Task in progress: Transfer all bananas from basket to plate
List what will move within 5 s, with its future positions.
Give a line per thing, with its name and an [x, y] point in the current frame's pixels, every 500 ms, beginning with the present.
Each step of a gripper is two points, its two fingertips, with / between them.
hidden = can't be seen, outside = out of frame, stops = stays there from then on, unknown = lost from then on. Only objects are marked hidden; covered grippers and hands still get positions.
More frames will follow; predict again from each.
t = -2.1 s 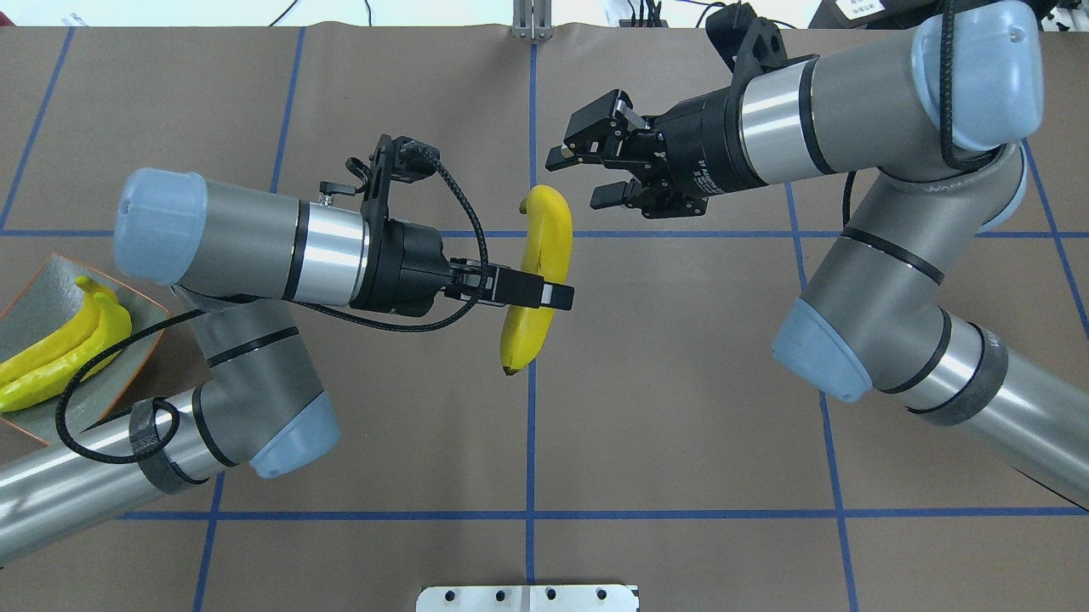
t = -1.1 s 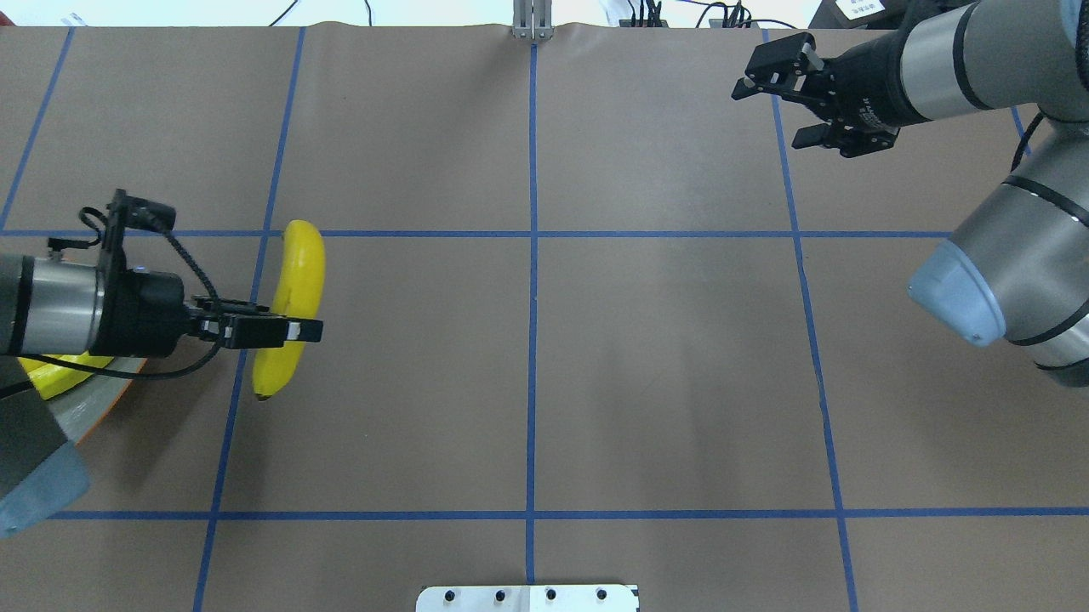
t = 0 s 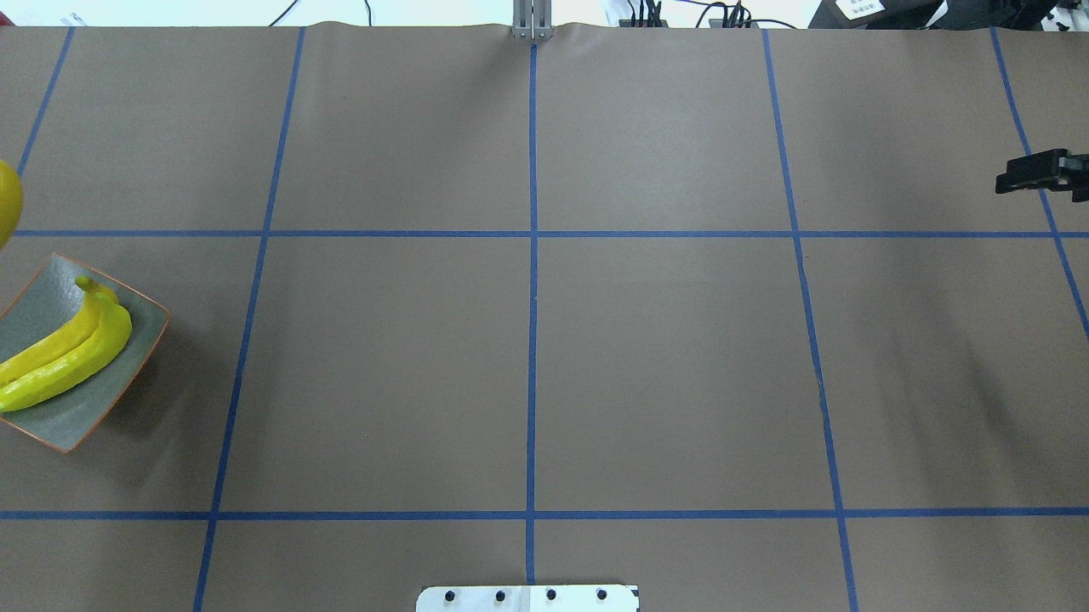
yellow banana: [0, 221] [20, 272] [37, 324] [41, 334] stops
robot's left gripper: outside outside/[11, 316] [2, 295]/[26, 339] [2, 257]/[32, 309] [5, 222]/[38, 272] [5, 219]/[38, 269] [5, 217]/[38, 268] [6, 216]/[38, 268] [5, 216]/[38, 268] [6, 217]/[39, 267] [43, 184]/[83, 226]
robot's right gripper: [997, 188]/[1066, 195] [1063, 202]/outside outside outside outside outside outside outside outside outside outside

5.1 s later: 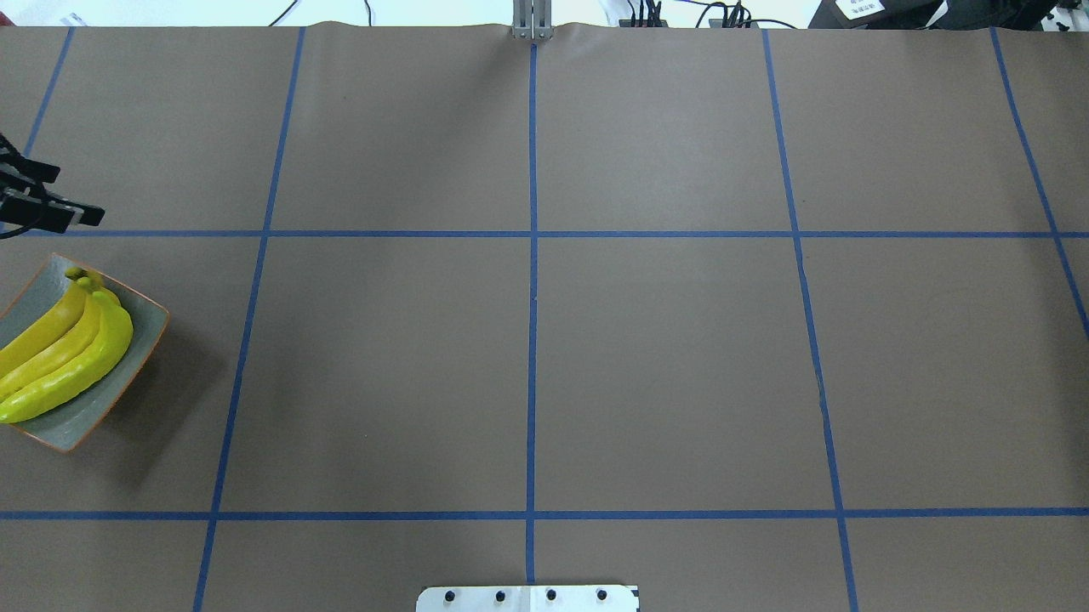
thick yellow banana: hidden hidden hidden hidden [604, 214] [550, 240] [513, 258] [488, 261] [477, 262] [381, 267] [247, 290]
robot's left gripper: [59, 177]/[101, 218] [226, 183]/[266, 213] [383, 218]/[427, 239] [441, 234]/[490, 251] [467, 262]/[519, 275] [478, 275]/[530, 286] [478, 275]/[531, 287] [489, 282]/[524, 291] [485, 288]/[505, 294] [388, 296]/[406, 302] [200, 317]/[215, 332]
robot's right gripper: outside outside [982, 79]/[1008, 92] [773, 94]/[799, 115] [621, 163]/[649, 184] [543, 193]/[574, 215] [514, 207]/[546, 228] [486, 215]/[518, 236] [489, 168]/[549, 209] [605, 142]/[668, 187] [767, 150]/[832, 182]

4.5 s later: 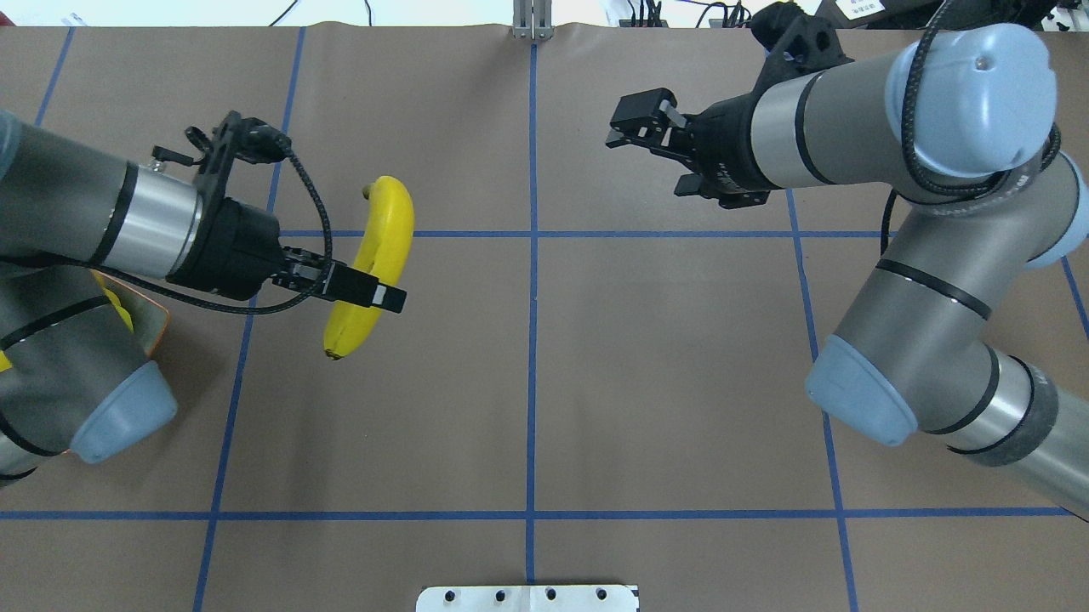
thick yellow banana: [374, 267] [238, 292] [102, 316] [48, 343] [67, 370] [74, 383] stops
robot's left gripper: [377, 297]/[395, 303] [188, 319]/[203, 334] [35, 340]/[51, 363] [29, 373]/[40, 399] [50, 394]/[58, 422] [43, 363]/[62, 422] outside/[27, 320] outside outside outside outside
robot's right gripper: [617, 142]/[679, 186] [777, 151]/[843, 183] [933, 168]/[1010, 175] [1006, 173]/[1087, 172] [1009, 170]/outside [1006, 168]/[1087, 167] [1010, 173]/outside [1039, 185]/outside outside outside outside

